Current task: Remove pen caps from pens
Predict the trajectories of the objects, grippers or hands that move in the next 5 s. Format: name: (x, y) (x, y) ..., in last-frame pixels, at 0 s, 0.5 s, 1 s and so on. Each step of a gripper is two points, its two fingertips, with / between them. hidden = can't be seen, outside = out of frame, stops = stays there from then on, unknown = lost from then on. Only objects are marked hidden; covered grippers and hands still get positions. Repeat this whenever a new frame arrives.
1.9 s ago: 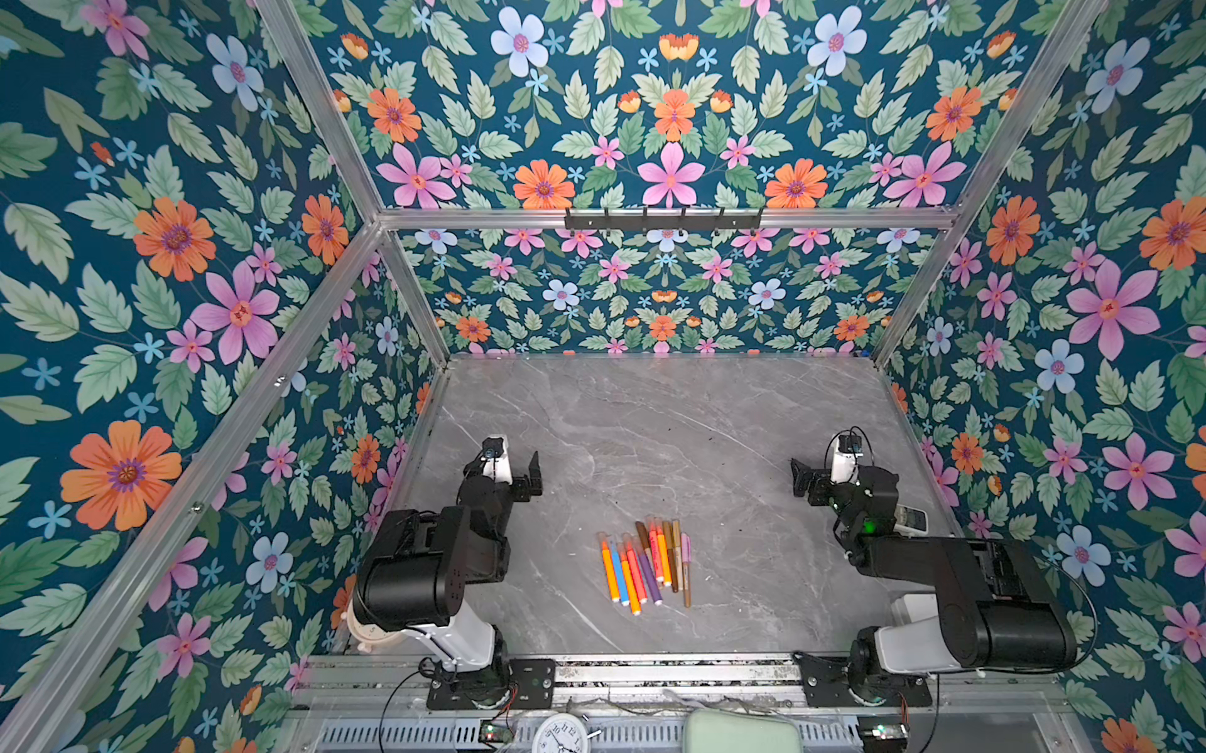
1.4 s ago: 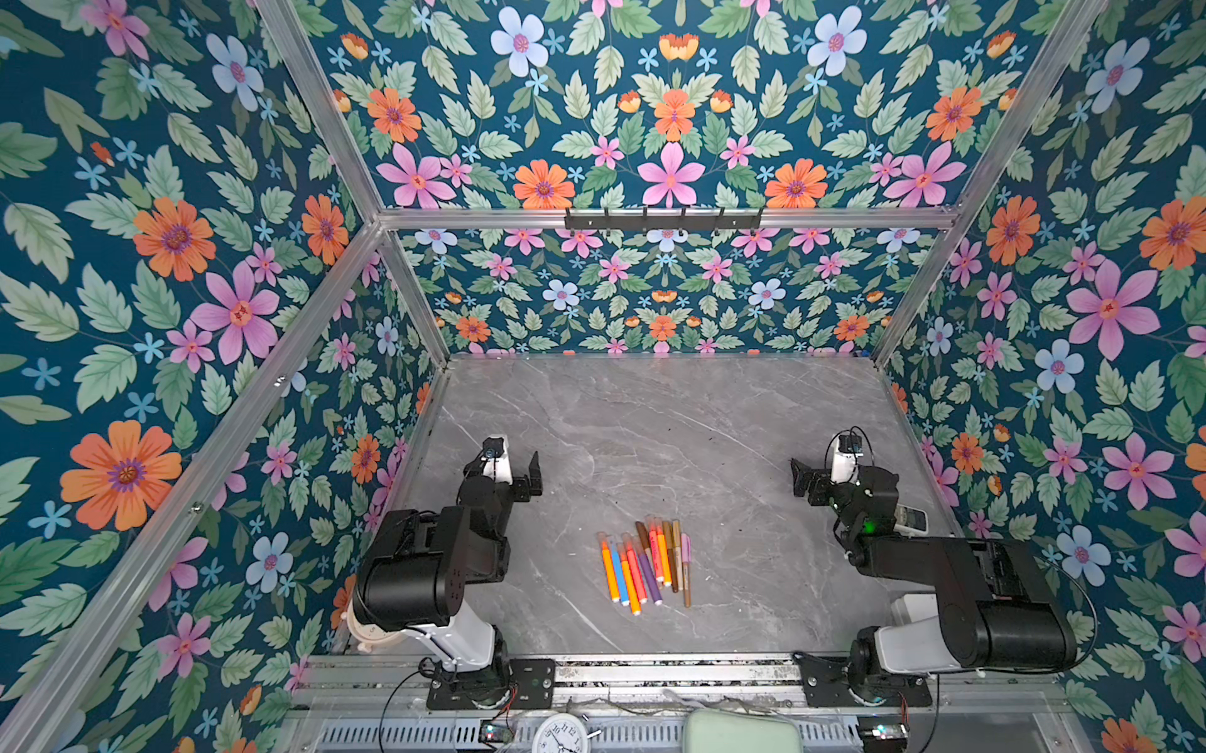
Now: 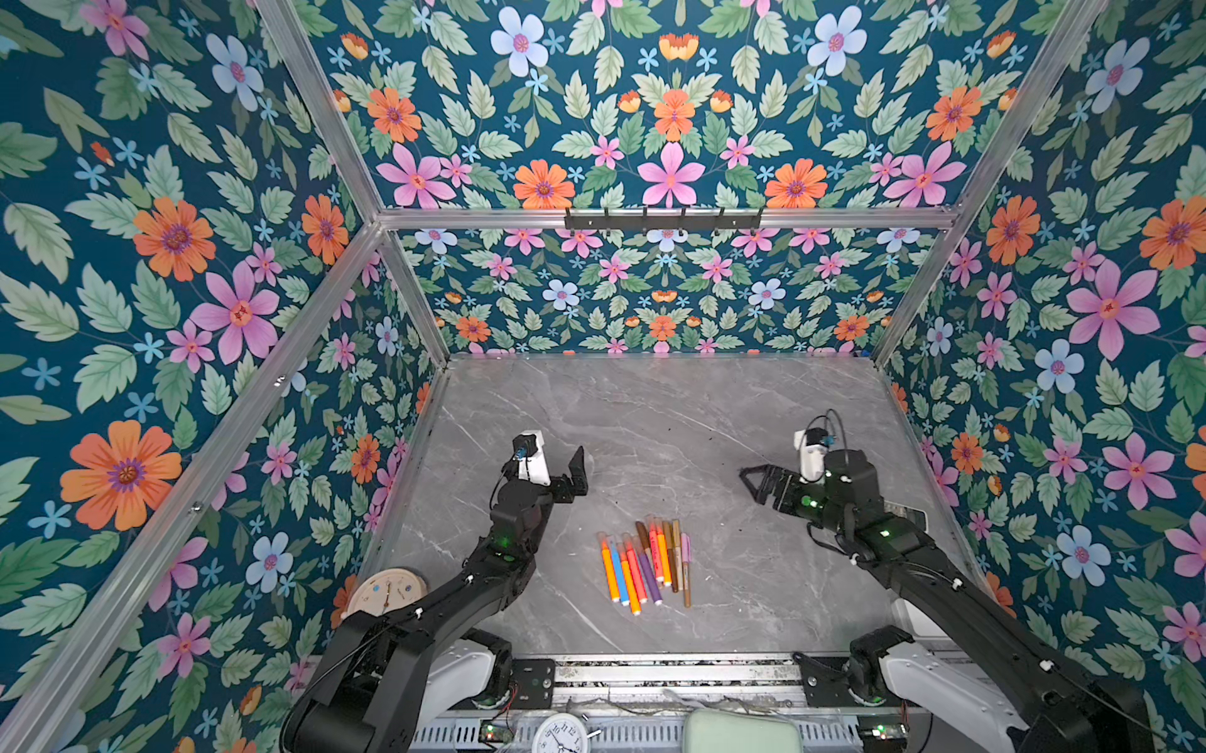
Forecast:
red pen: (658, 553) (658, 553) (658, 553) hidden hidden hidden hidden hidden (680, 516) (677, 528) (676, 529)
translucent cap of red pen: (652, 531) hidden hidden hidden hidden hidden hidden hidden (673, 489) (670, 504) (667, 503)
robot's left gripper: (533, 449)/(579, 448) (538, 449)/(582, 448) (520, 453)/(563, 440) (518, 456)/(561, 443) (519, 457)/(561, 444) (520, 457)/(563, 444) (520, 457)/(564, 444) (534, 454)/(573, 445) (606, 468)/(630, 464) (657, 487)/(671, 481) (669, 486)/(671, 486)
robot's right gripper: (740, 473)/(773, 483) (685, 524)/(705, 521) (652, 555)/(667, 550) (653, 561)/(664, 557) (660, 561)/(666, 559) (662, 562)/(669, 560) (664, 560)/(668, 559) (668, 543)/(673, 542) (682, 534)/(686, 532) (679, 545)/(683, 544) (677, 543)/(680, 542)

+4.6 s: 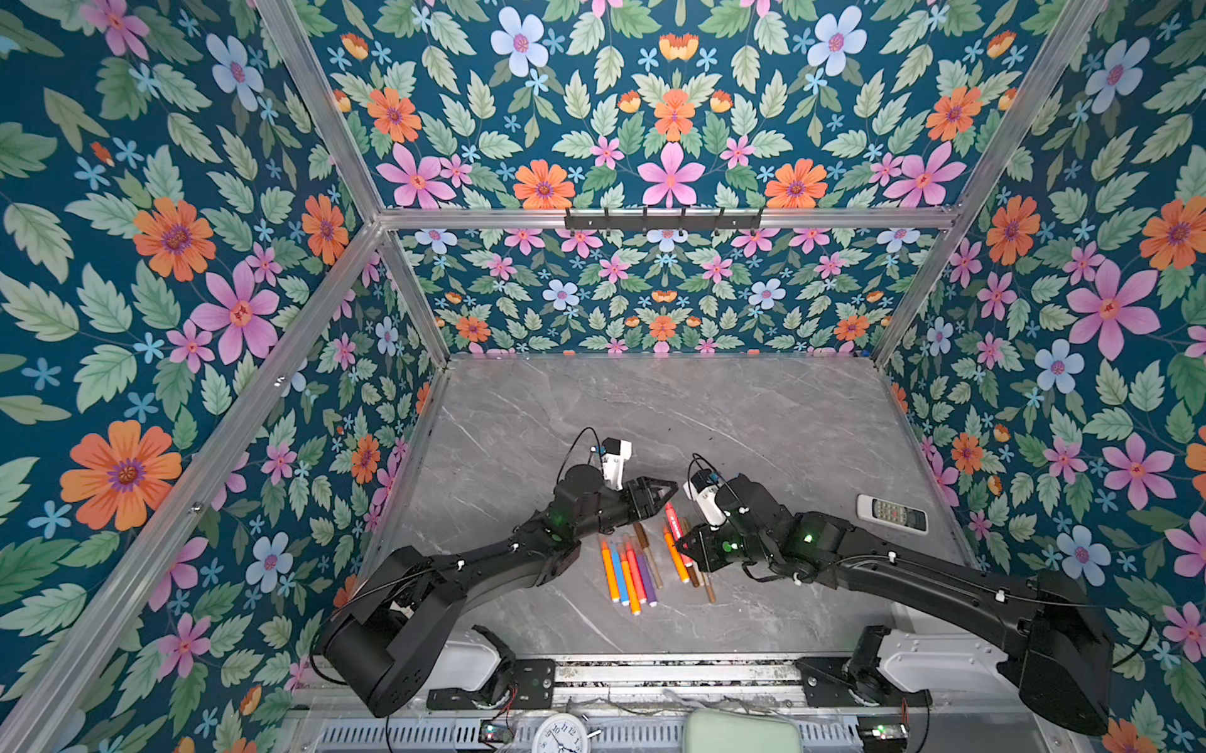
red pen: (676, 531) (676, 529) (680, 530) (682, 530) (684, 529) (687, 529) (683, 527) (670, 520) (663, 516) (673, 537) (698, 547)
translucent cap of red pen: (669, 506) (667, 503) (670, 503) (674, 504) (678, 503) (680, 502) (676, 496) (655, 487) (644, 482) (630, 454) (616, 425)
robot's left gripper: (663, 490)/(675, 485) (669, 487)/(670, 486) (674, 489)/(674, 489) (676, 492)/(678, 492) (678, 491)/(680, 491) (682, 494)/(685, 493) (674, 488)/(676, 487) (650, 476)/(652, 475) (641, 477)/(643, 476) (644, 471)/(645, 470) (610, 425)/(612, 423)

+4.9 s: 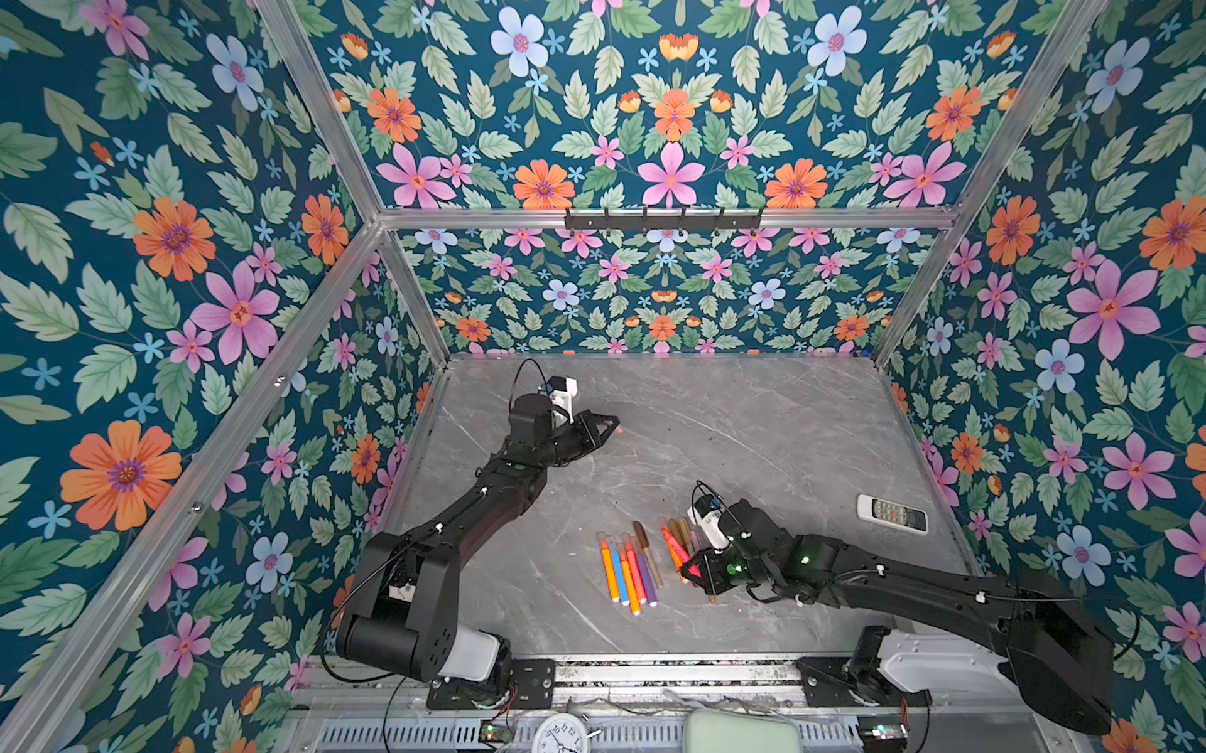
red pen: (682, 557) (763, 506) (769, 505) (776, 497) hidden hidden (784, 461) stops
translucent cap of red pen: (616, 425) hidden hidden (567, 484) stops
robot's left gripper: (615, 421)/(617, 420) (572, 467)/(576, 466) (557, 477)/(564, 476) (555, 466)/(573, 461) (544, 438)/(566, 439) (537, 463)/(561, 466) (536, 465)/(560, 469) (541, 468)/(564, 470) (520, 473)/(545, 473) (509, 473)/(533, 470) (547, 463)/(570, 460)
robot's right gripper: (682, 570)/(687, 568) (755, 519)/(760, 520) (760, 519)/(766, 521) (778, 499)/(784, 500) (777, 466)/(782, 466) (766, 464)/(788, 467) (766, 457)/(794, 461) (715, 472)/(740, 475) (704, 506)/(724, 505) (705, 510)/(724, 509) (699, 497)/(719, 497)

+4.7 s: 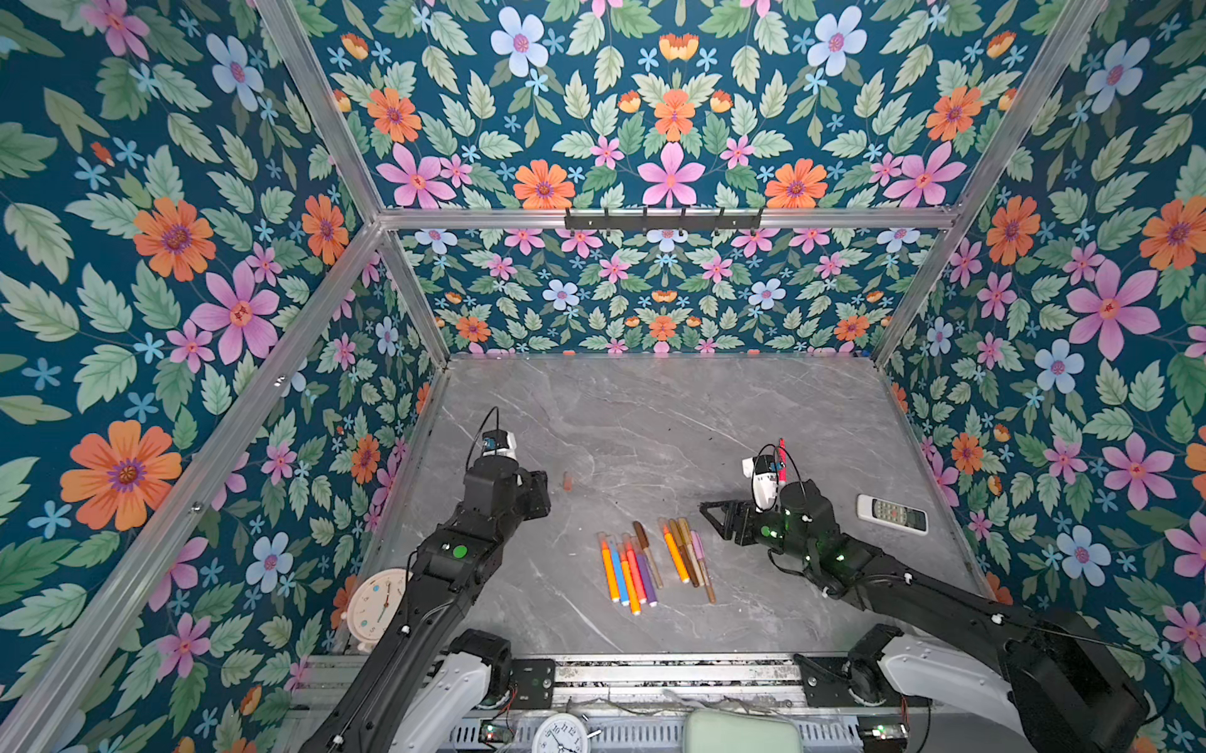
translucent cap of purple pen: (637, 546) (637, 546) (637, 546) (637, 546) (637, 546) hidden hidden hidden hidden hidden (673, 501)
orange pen: (609, 569) (609, 569) (609, 569) (609, 569) (609, 569) (609, 569) (609, 569) (608, 569) (597, 573) (573, 584) (570, 587)
blue pen: (618, 574) (618, 574) (618, 574) (618, 574) (618, 574) (618, 574) (618, 574) (618, 574) (610, 577) (592, 584) (596, 584)
robot's left gripper: (524, 480)/(546, 476) (546, 450)/(570, 448) (549, 465)/(575, 463) (571, 459)/(590, 453) (573, 466)/(590, 460) (573, 472)/(590, 466) (574, 467)/(590, 462) (579, 473)/(596, 468) (582, 473)/(598, 468) (583, 488)/(593, 483) (555, 559)/(581, 538)
robot's right gripper: (701, 506)/(720, 505) (694, 490)/(714, 489) (654, 527)/(674, 518) (650, 560)/(674, 547) (653, 566)/(663, 562) (644, 587)/(655, 582) (647, 591)/(657, 587) (652, 593)/(663, 588) (657, 594)/(664, 591) (662, 580)/(667, 578) (679, 547)/(684, 545)

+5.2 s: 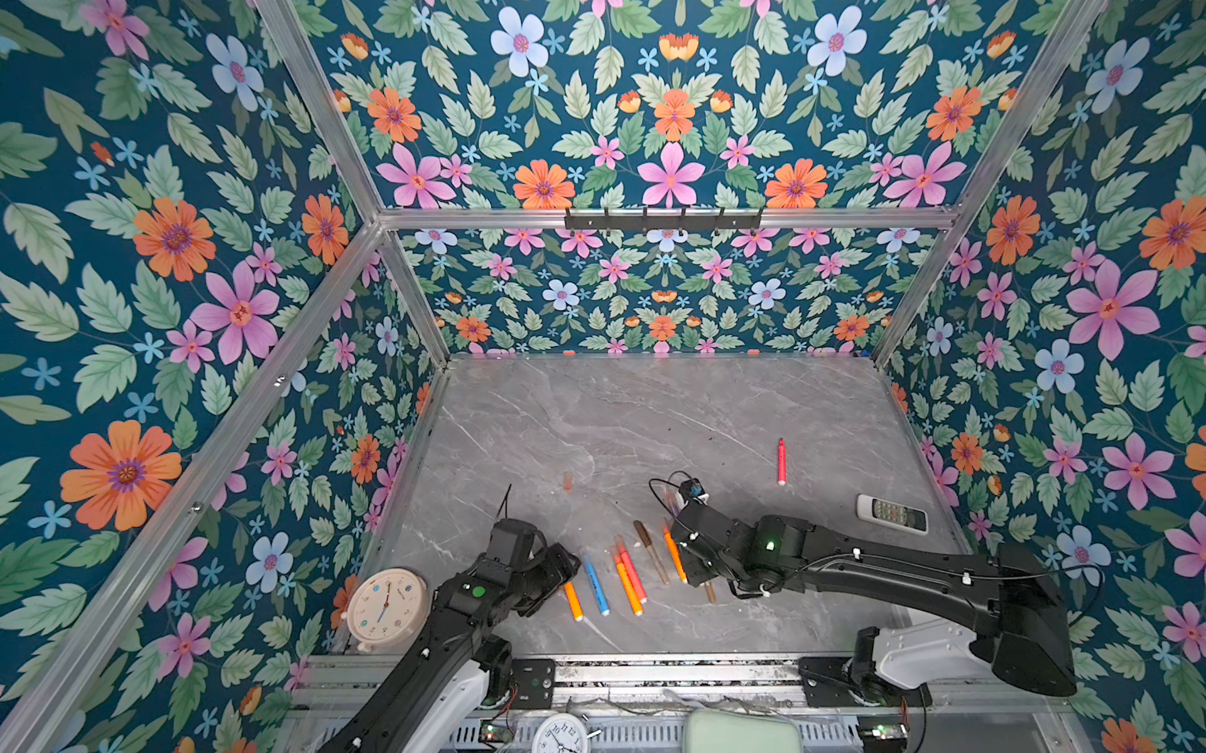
translucent cap of purple pen: (673, 501) (690, 510) (692, 518) (685, 511) (666, 508) (669, 509) (669, 510) (669, 510) (672, 509) (671, 502) (648, 473)
orange pen: (569, 587) (605, 580) (616, 573) stops
blue pen: (596, 584) (614, 580) (625, 577) stops
robot's left gripper: (553, 588)/(579, 564) (597, 575)/(621, 556) (615, 563)/(639, 546) (607, 498)/(633, 493) (645, 494)/(666, 490) (656, 493)/(671, 489) (661, 501)/(672, 498) (670, 499)/(670, 499) (674, 501)/(676, 501) (673, 490)/(675, 490) (636, 450)/(639, 449)

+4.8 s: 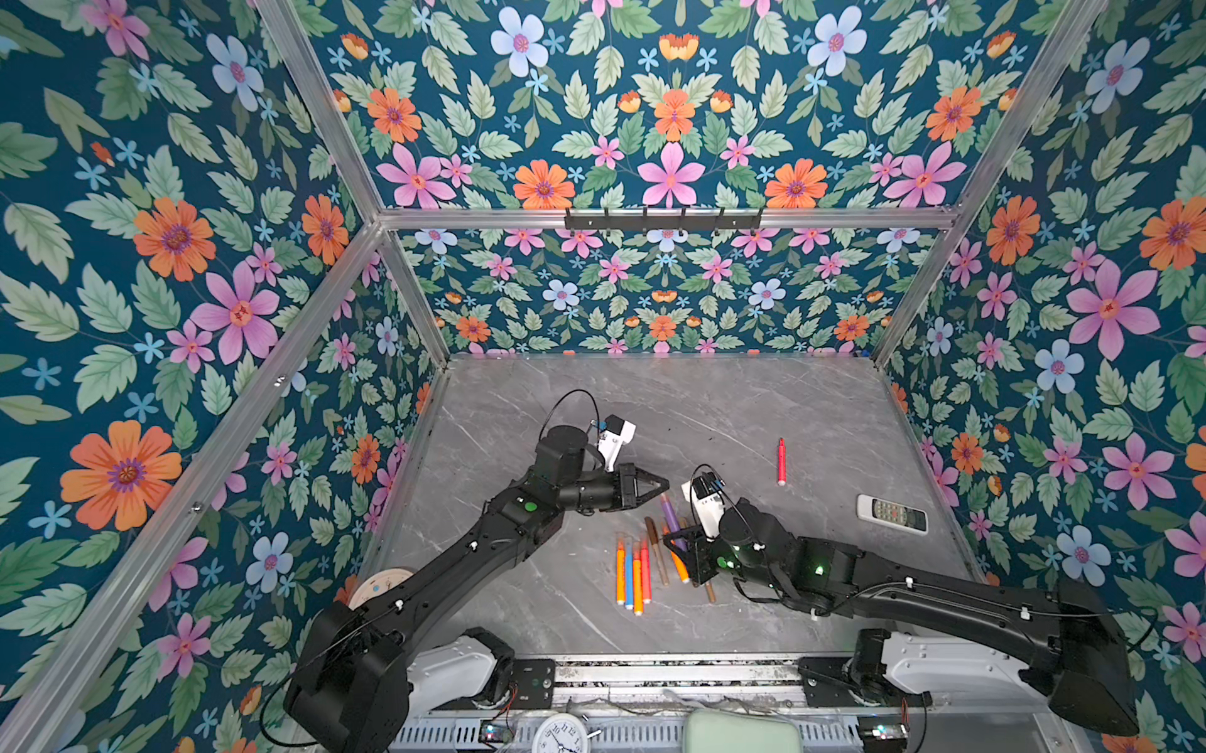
translucent cap of red pen: hidden hidden hidden (567, 484) (577, 485) (589, 488) hidden hidden (627, 501) (645, 505) (663, 510)
purple pen: (675, 525) (697, 553) (729, 544) (753, 537) (756, 538) (757, 540) (756, 538) (758, 538) (759, 538) (774, 523) (797, 492)
translucent cap of purple pen: (663, 489) (626, 448) hidden hidden hidden hidden hidden hidden hidden hidden hidden
robot's left gripper: (661, 480)/(663, 480) (622, 438)/(624, 437) (547, 466)/(551, 465) (545, 480)/(549, 479) (570, 467)/(573, 465) (567, 473)/(570, 472) (587, 481)/(591, 481) (598, 489)/(602, 489) (600, 495)/(612, 496) (595, 506)/(613, 507) (608, 483)/(628, 486)
robot's right gripper: (667, 543)/(672, 540) (688, 567)/(693, 565) (732, 548)/(738, 547) (745, 558)/(751, 557) (748, 561)/(754, 560) (750, 562)/(756, 561) (748, 561)/(753, 560) (748, 560)/(754, 560) (750, 561)/(755, 560) (750, 562)/(756, 561) (790, 490)/(795, 492)

